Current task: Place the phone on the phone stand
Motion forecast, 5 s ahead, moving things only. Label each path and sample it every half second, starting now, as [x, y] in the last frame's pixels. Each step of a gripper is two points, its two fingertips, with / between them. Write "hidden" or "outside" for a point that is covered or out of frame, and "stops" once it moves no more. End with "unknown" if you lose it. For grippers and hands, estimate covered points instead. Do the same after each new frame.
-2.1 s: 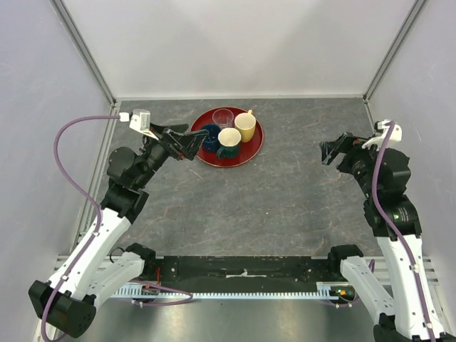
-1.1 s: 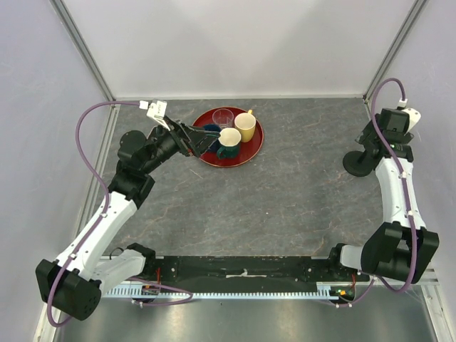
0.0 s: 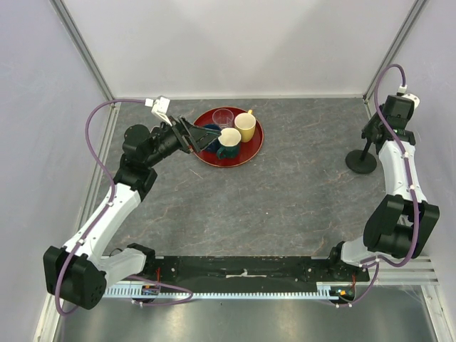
black phone stand: [365, 152] [364, 147] [335, 157] [331, 158] [331, 158] [329, 157] [268, 182] [250, 189] stops
robot's left gripper: [208, 130]/[219, 132] [208, 129]/[218, 129] [207, 129]/[217, 129] [208, 130]/[217, 129] [210, 132]/[219, 131] [213, 133]/[220, 131] [219, 136]/[225, 134] [227, 171]/[227, 171] [242, 190]/[242, 190] stops
robot's right gripper: [370, 129]/[376, 133] [366, 134]/[370, 136] [339, 134]/[340, 134] [310, 137]/[320, 141] [339, 150]/[354, 157] [340, 150]/[340, 150] [284, 171]/[284, 171] [267, 182]/[267, 182] [265, 182]/[265, 182] [261, 181]/[261, 181] [266, 181]/[266, 181]

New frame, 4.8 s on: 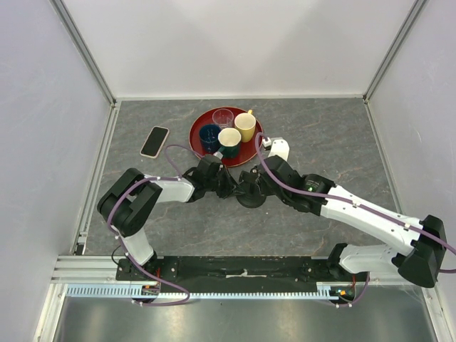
robot's left gripper: [243, 192]/[243, 192] [243, 190]/[243, 190] [225, 199]/[236, 193] [180, 166]/[197, 155] [139, 151]/[151, 134] [138, 137]/[150, 123] [147, 151]/[159, 135] [158, 158]/[175, 147] [155, 152]/[174, 144] stops
robot's right gripper: [262, 180]/[262, 180] [266, 182]/[266, 182] [258, 177]/[279, 174] [259, 189]/[279, 183] [270, 188]/[289, 181] [281, 191]/[300, 184] [277, 192]/[296, 185] stops

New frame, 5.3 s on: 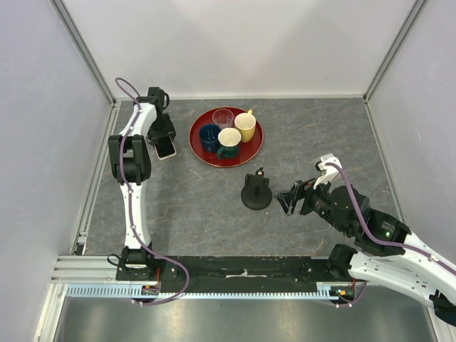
phone in cream case: [163, 144] [159, 146] [173, 146] [208, 148] [217, 154] [221, 157] [273, 154] [297, 158] [299, 166] [285, 173] [282, 175]
robot's left gripper: [157, 147]/[171, 142] [151, 156]/[166, 150] [157, 138]/[172, 128] [202, 147]/[219, 154] [210, 151]/[226, 163] [215, 155]/[231, 169] [215, 154]/[233, 172] [229, 167]/[241, 177] [234, 178]/[246, 185] [236, 176]/[247, 183] [238, 174]/[247, 180]
robot's right gripper: [274, 193]/[294, 185] [271, 194]/[291, 187] [267, 191]/[287, 185] [248, 166]/[268, 163] [221, 143]/[238, 140] [224, 151]/[227, 150] [262, 155]/[263, 154] [314, 155]/[315, 155] [302, 162]/[304, 161] [289, 168]/[291, 167] [288, 169]/[290, 168]

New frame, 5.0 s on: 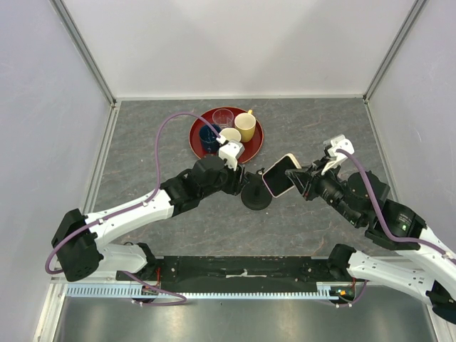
black phone stand: [256, 190] [256, 190] [256, 192] [256, 196] [256, 200] [256, 202] [254, 201] [244, 193] hidden hidden hidden
phone in cream case: [282, 175] [278, 181] [264, 193] [245, 204] [243, 200] [244, 195] [245, 193] [242, 185] hidden hidden hidden
robot's left gripper: [238, 174]/[248, 180] [242, 177]/[247, 179] [245, 178]/[245, 178] [247, 185]/[247, 185] [248, 186]/[248, 186] [247, 188]/[247, 188] [244, 183]/[244, 183] [229, 174]/[229, 174] [223, 173]/[223, 173] [209, 167]/[209, 167] [204, 165]/[208, 166]
robot's right gripper: [288, 169]/[289, 168] [281, 174]/[283, 173] [269, 188]/[270, 186] [243, 200]/[243, 198] [249, 191]/[249, 189] [247, 190]/[246, 188] [250, 187]/[250, 185] [247, 178]/[248, 177] [239, 177]/[241, 176] [249, 172]/[251, 171] [259, 172]/[261, 172]

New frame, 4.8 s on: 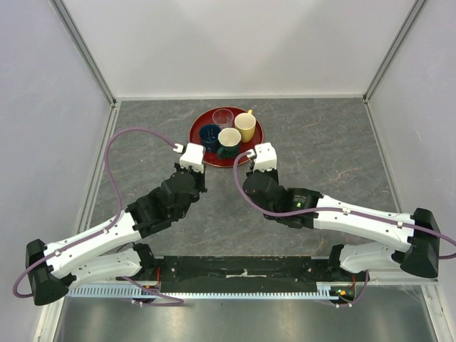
black phone stand: hidden [266, 198] [265, 197] [263, 195] [262, 194] [261, 193] [261, 193] [259, 191] [258, 190] [255, 186] [252, 185]
phone in cream case: hidden [261, 189] [260, 192] [260, 191] [260, 190] [259, 190] [258, 190] [256, 187] [256, 181] [252, 178] [252, 174]
robot's left gripper: [203, 164]/[205, 164] [224, 174]/[235, 183] [237, 177]/[245, 192] [247, 184]/[248, 198] [251, 179]/[251, 194] [255, 182]/[254, 193] [254, 186]/[254, 190] [252, 176]/[253, 187] [239, 146]/[248, 169] [215, 134]/[232, 149] [216, 135]/[233, 150]
robot's right gripper: [258, 171]/[260, 170] [261, 180]/[262, 179] [261, 188]/[262, 187] [260, 186]/[261, 184] [260, 184]/[261, 183] [258, 186]/[259, 184] [260, 185]/[261, 183] [259, 180]/[260, 178] [258, 174]/[259, 173] [254, 172]/[254, 170] [253, 166]/[253, 165]

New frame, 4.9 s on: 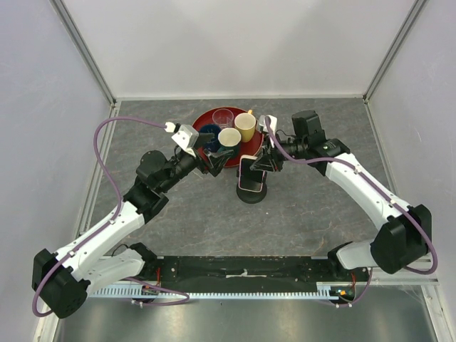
black phone stand: [252, 185] [252, 185] [252, 185] [252, 185] [252, 185] hidden hidden hidden hidden [282, 169] [291, 151]
robot's left gripper: [215, 135]/[233, 150] [219, 137]/[236, 152] [222, 140]/[238, 155] stops
robot's right gripper: [251, 167]/[252, 165] [253, 167]/[253, 165] [254, 172]/[266, 158] [256, 162]/[279, 158] [246, 170]/[272, 169] [246, 168]/[270, 169] [247, 167]/[270, 167] [244, 169]/[267, 170] [246, 169]/[269, 169] [267, 152]/[290, 152] [291, 126]/[313, 128]

